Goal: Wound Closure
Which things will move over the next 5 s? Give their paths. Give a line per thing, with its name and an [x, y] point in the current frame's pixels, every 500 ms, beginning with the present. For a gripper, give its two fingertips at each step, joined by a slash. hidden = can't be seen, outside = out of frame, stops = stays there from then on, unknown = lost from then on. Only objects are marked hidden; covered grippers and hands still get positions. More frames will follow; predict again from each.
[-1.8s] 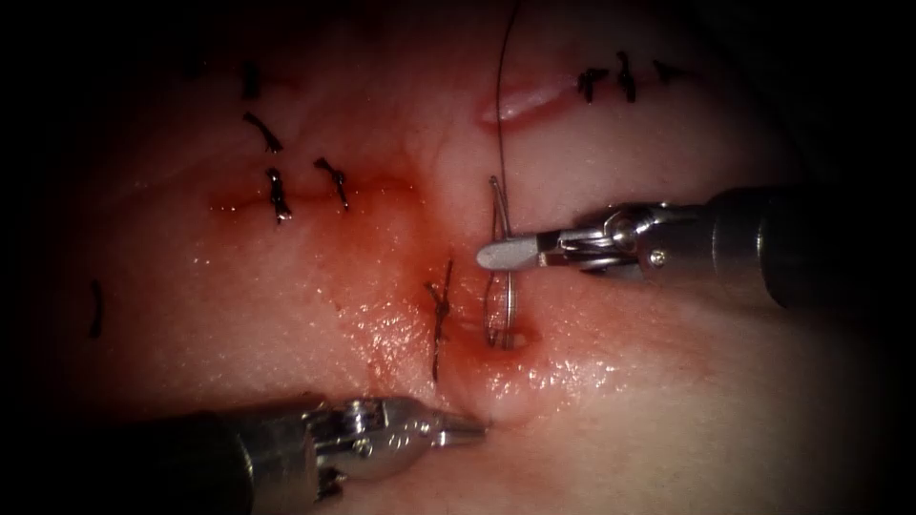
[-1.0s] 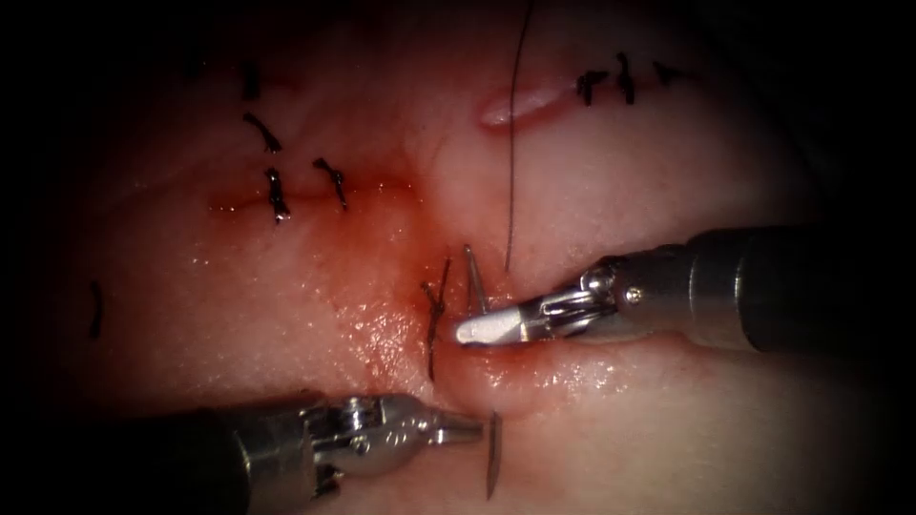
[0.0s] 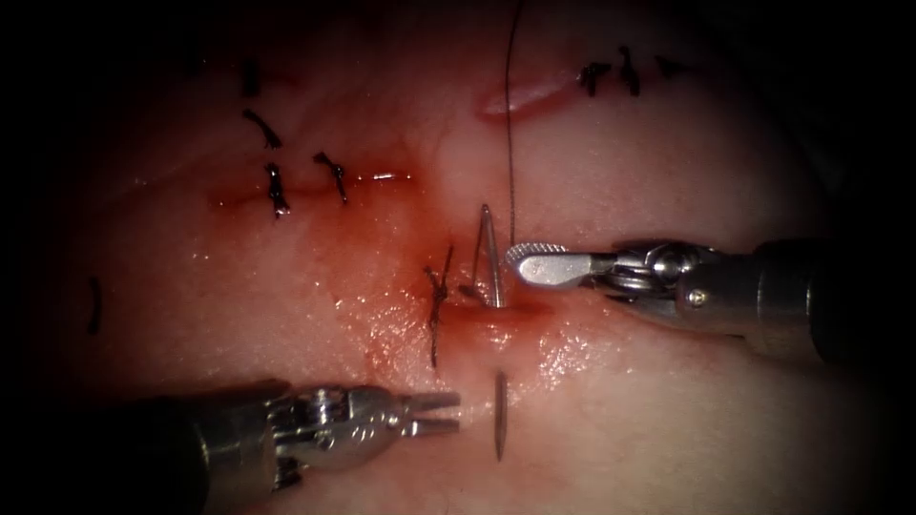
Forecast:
curved suture needle: [499, 332] [509, 321] [516, 318] [513, 329] [524, 386] [490, 439] [462, 430] [445, 410] [433, 391] [409, 335] [317, 252]
black suture thread: [510, 172] [516, 172] [520, 172] [519, 174] [517, 189] [519, 206] [520, 203] [521, 202] [522, 206] [508, 259] [469, 275]
left gripper: [459, 398]/[459, 425] [488, 350]/[486, 427] [519, 355]/[515, 420] [542, 369]/[543, 397] [542, 405]/[541, 432] [512, 464]/[509, 494] [466, 502]/[462, 512] [436, 513]/[433, 513] [413, 500]/[410, 510] [379, 428]/[381, 457] [272, 326]/[280, 362]
right gripper: [508, 255]/[518, 270] [573, 228]/[585, 273] [590, 225]/[599, 285] [580, 233]/[588, 296] [570, 241]/[579, 304] [551, 281]/[569, 352] [513, 311]/[527, 391] [493, 315]/[501, 395] [495, 328]/[497, 369] [477, 417]/[476, 434] [477, 418]/[476, 470]

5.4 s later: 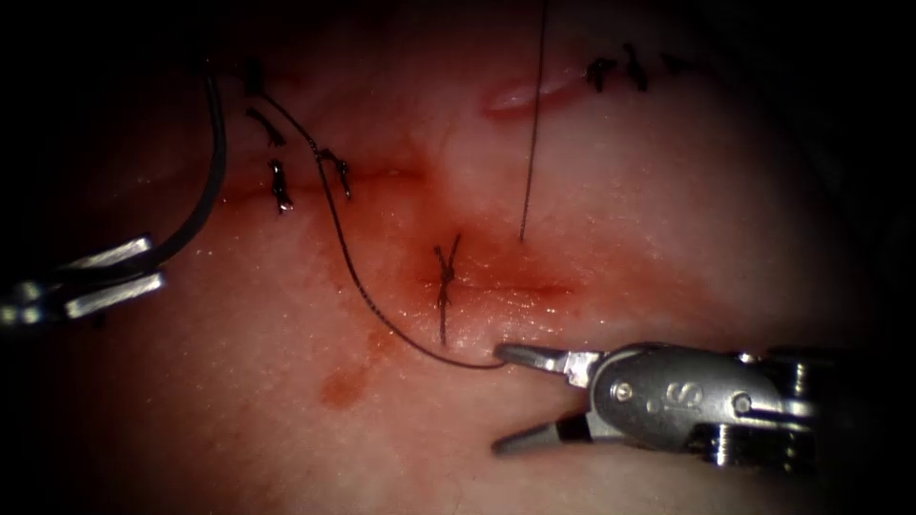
curved suture needle: [210, 185] [207, 177] [212, 172] [220, 160] [163, 112] [159, 104] [179, 110] [160, 98] [171, 98] [184, 107] [192, 113]
black suture thread: [429, 250] [433, 246] [435, 256] [426, 297] [405, 263] [412, 240] [409, 293] [351, 313] [336, 315] [325, 315] [322, 315]
left gripper: [150, 245]/[162, 280] [157, 227]/[170, 261] [171, 215]/[184, 247] [183, 206]/[197, 237] [136, 155]/[150, 183] [135, 147]/[149, 174] [154, 156]/[169, 183] [138, 140]/[151, 167] [151, 138]/[165, 163] [166, 146]/[179, 171] [173, 151]/[186, 178]
right gripper: [495, 351]/[494, 449] [505, 357]/[503, 409] [494, 393]/[491, 404] [409, 500]/[413, 513] [480, 360]/[485, 436] [517, 343]/[515, 373] [448, 481]/[447, 484] [460, 444]/[469, 513] [500, 321]/[504, 403] [494, 394]/[495, 423] [482, 386]/[485, 465]

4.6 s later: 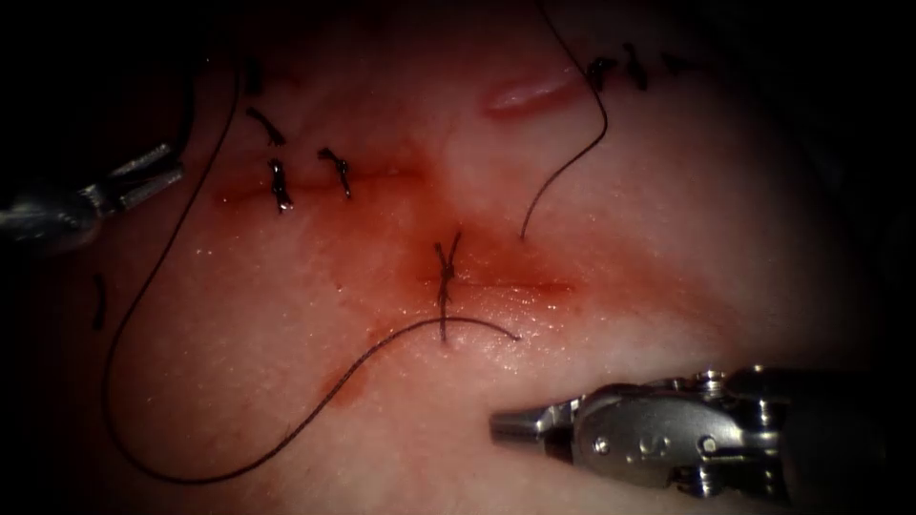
black suture thread: [322, 315] [322, 315] [322, 315] [322, 317] [326, 334] [333, 348] [345, 363] [351, 374] [351, 378] [351, 379] [347, 371]
right gripper: [491, 419]/[491, 435] [479, 378]/[484, 472] [500, 332]/[492, 400] [512, 319]/[502, 352] [466, 442]/[465, 448] outside [557, 328]/[575, 421] [592, 324]/[611, 421] [585, 302]/[603, 389] [519, 312]/[535, 393] outside

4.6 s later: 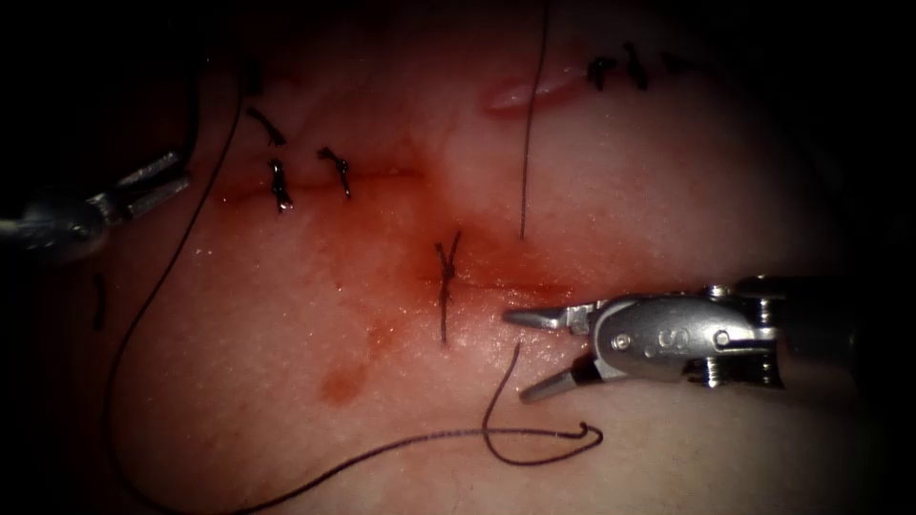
black suture thread: [351, 379] [346, 369] [340, 359] [334, 329] [324, 222] [322, 200] [343, 222] [366, 246] [374, 263] [378, 287] [373, 293]
right gripper: [504, 316]/[520, 396] outside outside outside [550, 336]/[571, 429] [505, 319]/[521, 405] [501, 415]/[508, 457] [508, 513]/[508, 513] outside [568, 445]/[586, 509] [539, 438]/[549, 481]

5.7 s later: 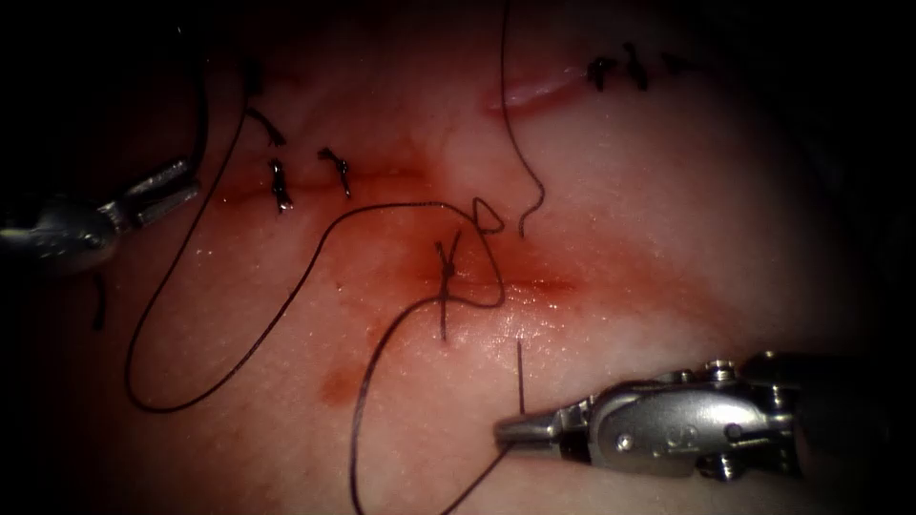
black suture thread: [365, 300] [358, 310] [361, 315] [361, 317] [350, 322] [339, 328] [336, 335] [333, 340] [335, 341] stops
right gripper: [498, 428]/[497, 442] [505, 513]/[505, 513] outside outside outside [510, 352]/[510, 368] [503, 417]/[503, 433] [497, 499]/[497, 502] [515, 408]/[504, 425] [537, 275]/[513, 313] [552, 168]/[520, 218]

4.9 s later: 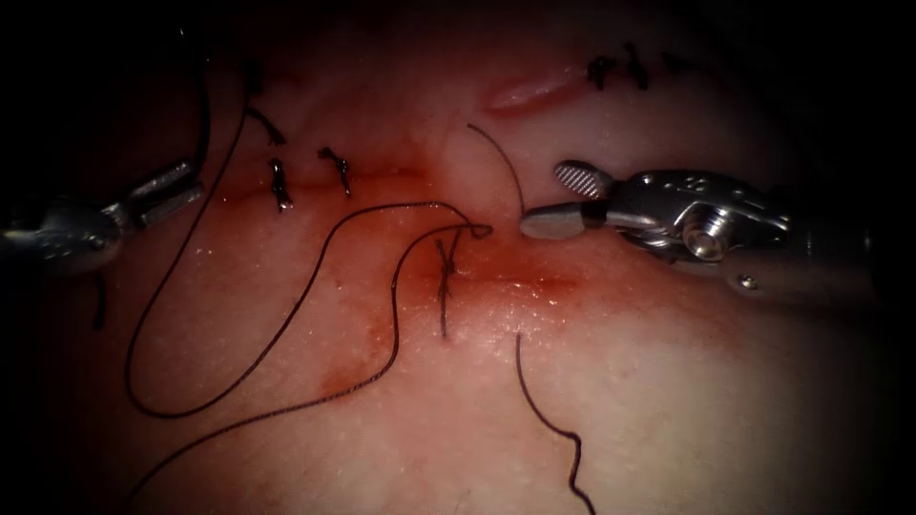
curved suture needle: [203, 126] [203, 126] [203, 126] [205, 123] [189, 157] [176, 192] stops
left gripper: [192, 166]/[202, 192] [192, 165]/[202, 191] [192, 165]/[202, 190] [193, 160]/[205, 187] [146, 114]/[197, 219] [29, 93]/[97, 183] [224, 217]/[262, 313] [419, 341]/[427, 442] [532, 447]/[521, 511] [580, 500]/[571, 513] [588, 498]/[585, 512]
right gripper: [555, 169]/[521, 223] [537, 165]/[515, 200] [520, 160]/[509, 177] [515, 143]/[510, 152] [508, 127]/[504, 137] [587, 97]/[555, 167] [632, 129]/[610, 210] [678, 161]/[665, 253] [670, 176]/[659, 268] [656, 188]/[646, 281] [647, 200]/[638, 295]

